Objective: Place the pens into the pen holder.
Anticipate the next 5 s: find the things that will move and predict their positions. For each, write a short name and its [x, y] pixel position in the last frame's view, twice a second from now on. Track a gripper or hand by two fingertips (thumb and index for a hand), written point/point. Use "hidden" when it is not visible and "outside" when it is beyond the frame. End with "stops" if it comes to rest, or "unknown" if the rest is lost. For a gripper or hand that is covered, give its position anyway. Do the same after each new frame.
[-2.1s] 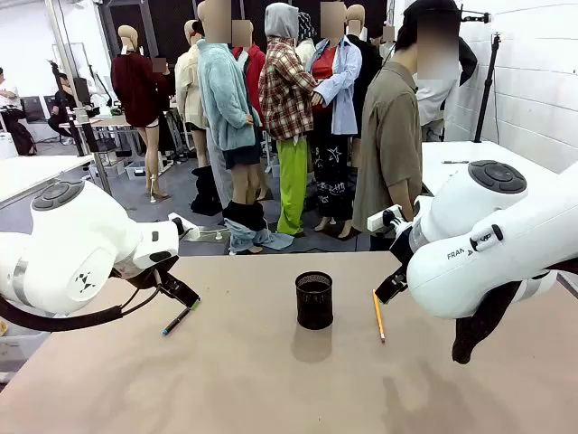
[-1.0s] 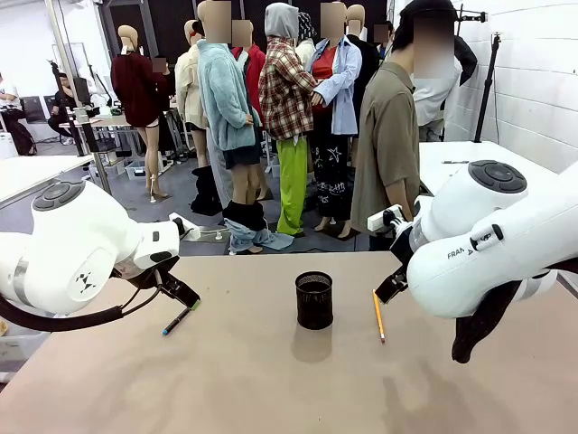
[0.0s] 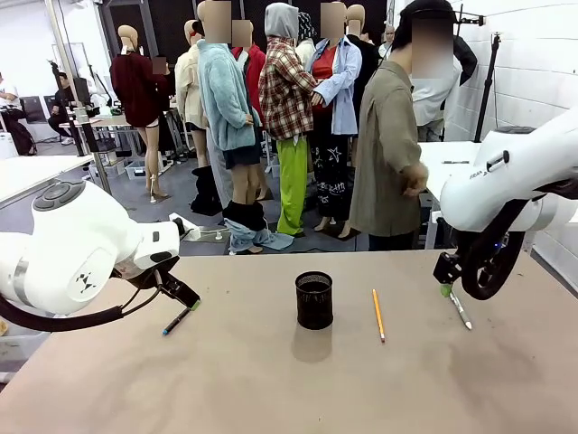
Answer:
silver pen: [460, 308] [460, 308] [460, 308] [460, 308] [458, 309] [452, 311] [446, 304] [396, 260] [349, 244] [311, 239] [307, 250]
hand on the left: [424, 180]/[418, 191] [446, 170]/[445, 177] [467, 159]/[471, 163] [477, 149]/[484, 151] [447, 142]/[450, 148] [449, 141]/[452, 147] outside outside outside outside outside
robot's right gripper: [485, 286]/[448, 293] [489, 304]/[451, 308] [483, 303]/[445, 307] [482, 306]/[444, 309] [469, 313]/[446, 315] [458, 313]/[453, 314] [451, 306]/[447, 308] [402, 261]/[400, 263] [345, 241]/[344, 243] [308, 243]/[307, 245] [302, 253]/[301, 255]

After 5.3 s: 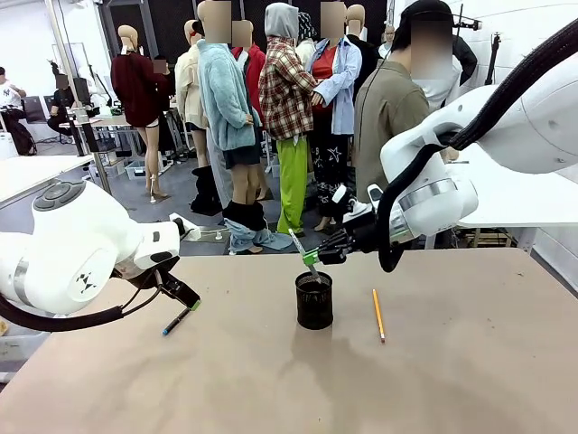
silver pen: [305, 257] [308, 279] [308, 290] stops
hand on the left: [454, 150]/[458, 156] [458, 157]/[462, 162] outside outside outside outside outside [370, 185]/[377, 193] [350, 208]/[351, 215] [315, 245]/[308, 253] [288, 262]/[283, 271]
robot's right gripper: [304, 260]/[303, 262] [306, 271]/[305, 274] [324, 258]/[321, 267] [398, 224]/[389, 232] [420, 242]/[407, 250] [423, 256]/[408, 263] [390, 280]/[374, 286] [384, 305]/[367, 309] [385, 314]/[367, 317] [389, 320]/[371, 324] [383, 321]/[380, 322]

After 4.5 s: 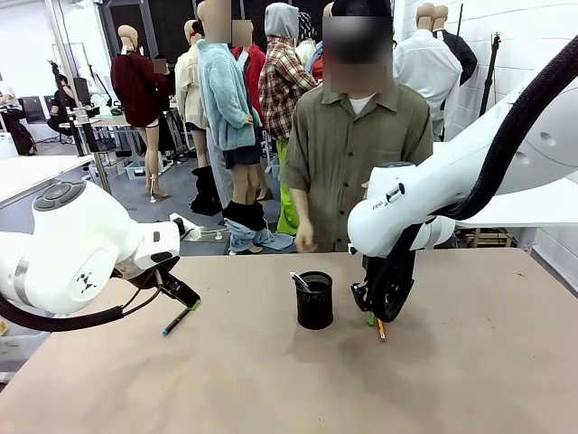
yellow pencil: [378, 316] [378, 313] [374, 303] [366, 290] [340, 269] [361, 281] [387, 278] [429, 270] [505, 277] [514, 264] [440, 218]
yellow pencil: hidden hidden hidden [353, 210] [355, 209] [346, 204] [325, 216] [315, 257] [319, 289] stops
white pen with black clip: hidden hidden hidden hidden hidden [344, 218] [327, 237] [319, 269] [319, 288] stops
black pen with red end: hidden hidden hidden [352, 218] [351, 218] [344, 220] [324, 242] [314, 273] [317, 293] stops
hand on the left: [315, 245]/[308, 253] [288, 262]/[283, 271] [277, 267]/[272, 277] [270, 271]/[264, 281] [278, 271]/[273, 281] [281, 271]/[277, 281] [283, 271]/[278, 281] [283, 271]/[278, 281] [282, 271]/[278, 281] [279, 271]/[273, 281] [268, 272]/[263, 282]
hand on the right: [362, 185]/[368, 193] outside outside [344, 197]/[350, 202] [346, 193]/[350, 200] [335, 188]/[341, 195] [310, 205]/[318, 211] [296, 241]/[305, 246] [307, 241]/[314, 244] [364, 208]/[362, 214] [375, 244]/[379, 253]
robot's right gripper: [389, 320]/[371, 324] [383, 321]/[380, 322] [380, 316]/[378, 318] [372, 297]/[371, 299] [342, 275]/[342, 276] [366, 293]/[368, 296] [384, 290]/[386, 293] [428, 276]/[429, 278] [517, 291]/[518, 293] [518, 277]/[519, 279] [442, 218]/[441, 219]

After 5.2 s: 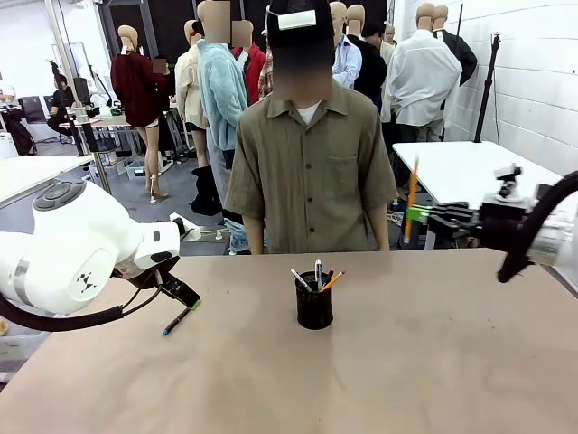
yellow pencil: [411, 200] [339, 208] [315, 223] [302, 240] [303, 253] [303, 261] [303, 271] [308, 276] stops
hand on the left: [264, 272]/[258, 282] [261, 274]/[256, 284] [270, 272]/[264, 282] [281, 269]/[275, 279] [285, 263]/[281, 273] [281, 262]/[276, 272] stops
hand on the right: [380, 259]/[386, 269] [376, 259]/[382, 269] outside outside outside outside outside [369, 254]/[375, 263] [371, 255]/[376, 264] [373, 255]/[379, 265] [376, 255]/[381, 265]
robot's right gripper: [412, 210]/[411, 211] [337, 219]/[336, 220] [309, 235]/[308, 236] [299, 248]/[298, 249] [305, 261]/[304, 262] [306, 263]/[305, 265] [312, 260]/[307, 267] [325, 252]/[320, 259] [353, 224]/[347, 232] [428, 212]/[420, 219] [484, 225]/[470, 230]

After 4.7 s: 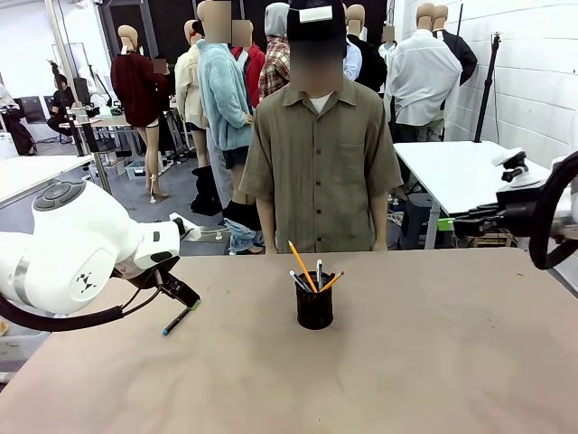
black pen with blue end: [182, 316] [182, 316] [182, 316] [182, 316] [182, 316] [182, 316] [182, 316] [182, 316] [182, 316] [183, 317] [199, 305]
robot's left gripper: [196, 306]/[168, 289] [196, 306]/[168, 289] [196, 306]/[168, 289] [196, 306]/[168, 289] [195, 308]/[167, 291] [195, 301]/[166, 288] [204, 315]/[176, 302] [204, 321]/[175, 311] [196, 319]/[178, 313] [190, 317]/[185, 315] [197, 318]/[194, 316]
robot's right gripper: [451, 217]/[441, 222] [501, 243]/[486, 247] [539, 236]/[521, 241] [529, 247]/[493, 257] [526, 252]/[488, 262] stops

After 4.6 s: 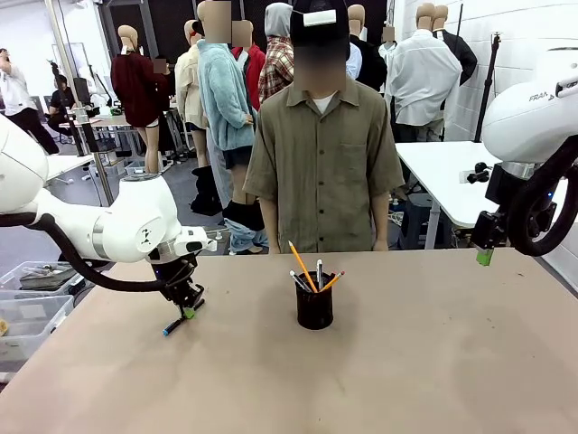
black pen with blue end: [183, 317] [203, 302] [222, 286] [241, 270] [249, 263] [272, 241] [294, 241] [309, 241] [317, 251] [319, 259] [317, 268]
robot's left gripper: [189, 317]/[186, 315] [201, 313]/[197, 312] [233, 272]/[231, 270] [247, 267]/[247, 265] [254, 262]/[254, 260] [276, 240]/[277, 237] [302, 238]/[302, 235] [316, 239]/[316, 237] [327, 251]/[327, 249] [326, 258]/[326, 255] [325, 263]/[325, 260]

